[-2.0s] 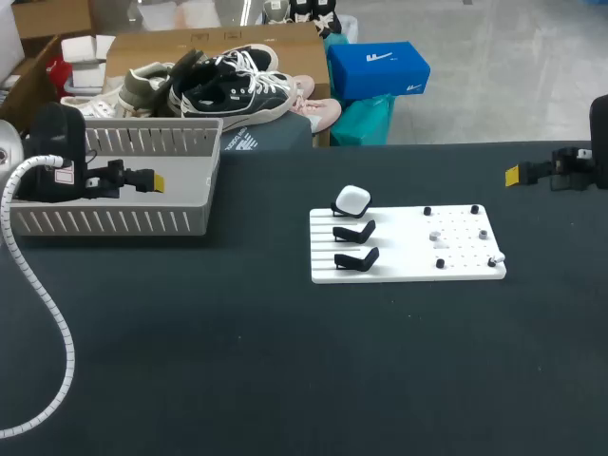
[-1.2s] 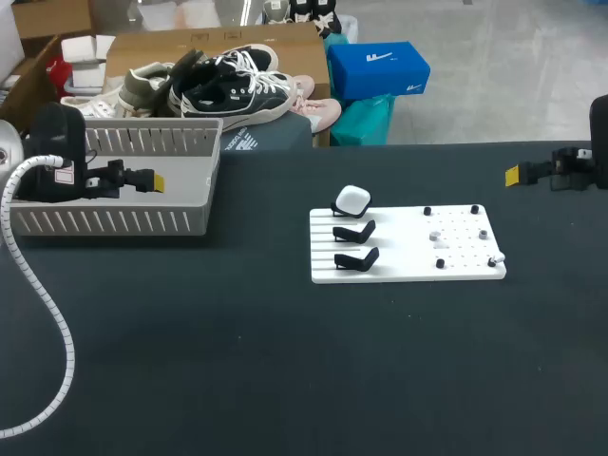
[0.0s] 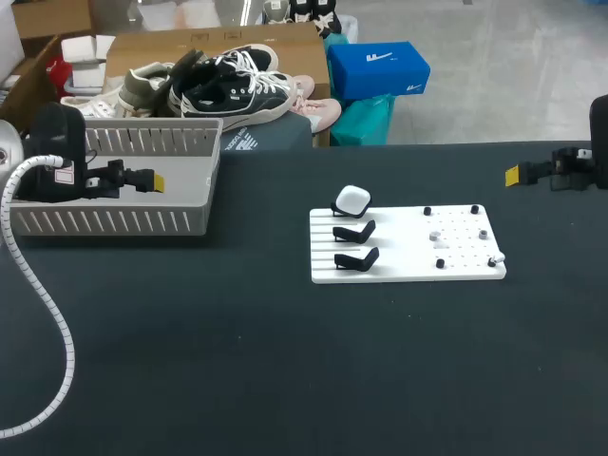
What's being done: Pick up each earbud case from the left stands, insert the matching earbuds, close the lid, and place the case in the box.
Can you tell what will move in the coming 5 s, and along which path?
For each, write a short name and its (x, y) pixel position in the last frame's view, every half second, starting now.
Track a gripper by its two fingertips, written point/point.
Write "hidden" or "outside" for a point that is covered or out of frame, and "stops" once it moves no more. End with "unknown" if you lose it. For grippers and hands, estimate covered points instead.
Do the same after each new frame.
robot's left gripper: (118, 192)/(160, 186) (146, 166)/(186, 173) (210, 153)/(235, 180) (253, 166)/(263, 199) (288, 178)/(294, 211) (313, 185)/(315, 213) (325, 187)/(327, 205) (332, 189)/(334, 207) (338, 194)/(340, 209) (342, 194)/(344, 209) (344, 196)/(346, 210)

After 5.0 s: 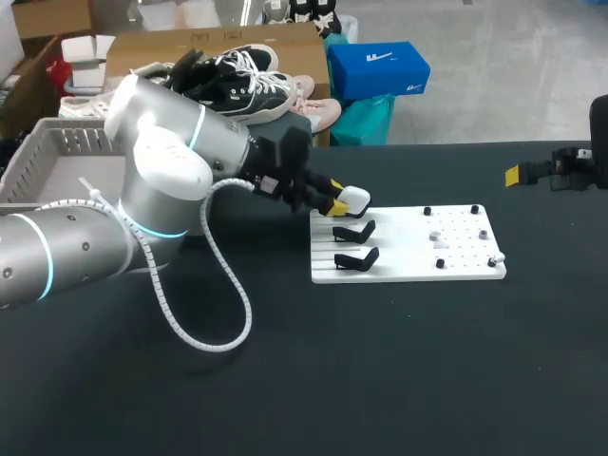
white earbud case: (352, 200) (352, 200) (353, 198) (344, 192) (334, 187) (330, 193) (329, 206) (329, 206) (356, 218) (367, 218) (370, 219)
robot's left gripper: (344, 195)/(346, 209) (345, 196)/(347, 209) (346, 198)/(347, 207) (336, 187)/(338, 196) (325, 176)/(324, 185) (327, 200)/(326, 213) (324, 206)/(323, 219) (323, 206)/(323, 219) (351, 218)/(352, 231) (366, 220)/(367, 231) (365, 218)/(366, 230)
robot's right gripper: (510, 180)/(551, 183) (510, 180)/(551, 183) (510, 180)/(551, 183) (510, 180)/(551, 183) (510, 180)/(551, 183) (510, 180)/(551, 183) (510, 180)/(551, 183) (510, 180)/(551, 183) (509, 180)/(551, 184) (486, 201)/(525, 195) (444, 215)/(482, 204)

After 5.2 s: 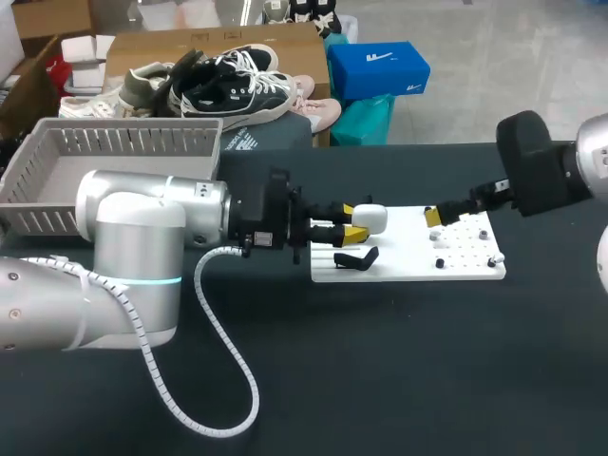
robot's right gripper: (429, 220)/(466, 208) (407, 228)/(444, 215) (392, 233)/(429, 219) (378, 235)/(419, 220) (376, 233)/(418, 220) (376, 229)/(418, 217) (376, 228)/(418, 215) (375, 228)/(418, 215) (376, 225)/(419, 213) (377, 210)/(419, 196) (414, 198)/(459, 183)

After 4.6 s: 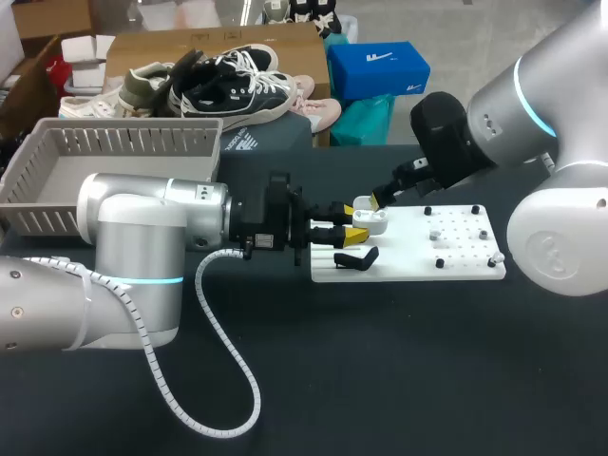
robot's right gripper: (376, 204)/(419, 189) (433, 201)/(478, 185) (484, 241)/(536, 220) (482, 260)/(524, 240) (491, 259)/(515, 248) (493, 264)/(515, 254) (492, 263)/(513, 254) (492, 264)/(510, 256) (493, 264)/(508, 257) (497, 262)/(504, 259) (494, 244)/(501, 240)

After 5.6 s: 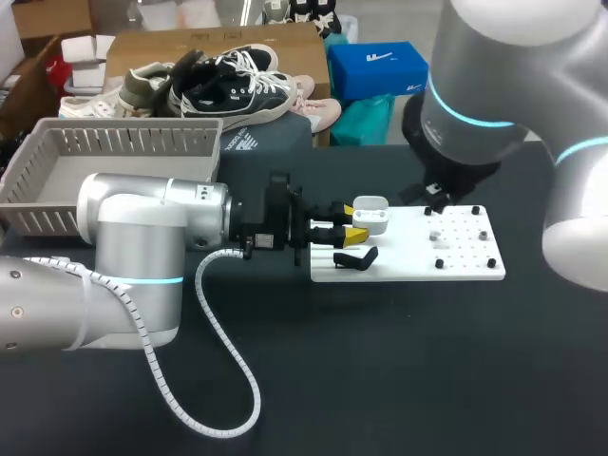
white earbud: hidden (384, 200) (385, 202) hidden (394, 201) (395, 196) (397, 196) (399, 201) (397, 201) (389, 192) (384, 196)
robot's right gripper: (442, 205)/(450, 200) (385, 211)/(394, 207) (379, 210)/(388, 205) (392, 198)/(402, 196) (397, 209)/(407, 208) (394, 204)/(404, 204) (394, 198)/(402, 202) (401, 204)/(410, 208) (403, 199)/(409, 204) (391, 196)/(397, 201) (385, 201)/(391, 206)

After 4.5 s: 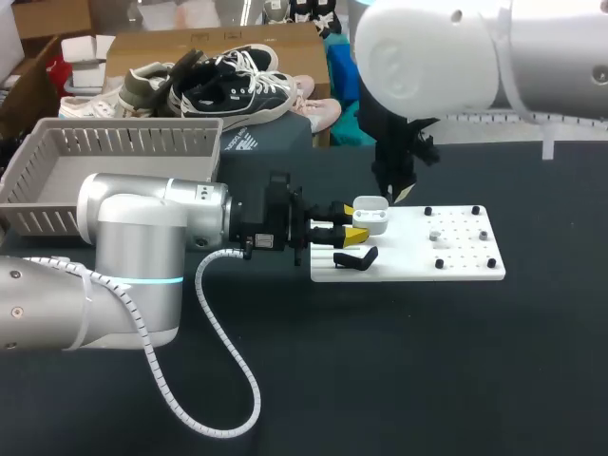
white earbud: (389, 192) (384, 196) (380, 200) (378, 205) (377, 206) (377, 207) (377, 211) stops
robot's right gripper: (391, 196)/(397, 201) (385, 201)/(391, 206) (381, 205)/(388, 209) (379, 209)/(386, 213) (378, 210)/(385, 214) (379, 211)/(386, 215) (378, 214)/(385, 218) (371, 212)/(387, 220) (363, 203)/(381, 212) (362, 218)/(383, 228) (368, 225)/(388, 235)

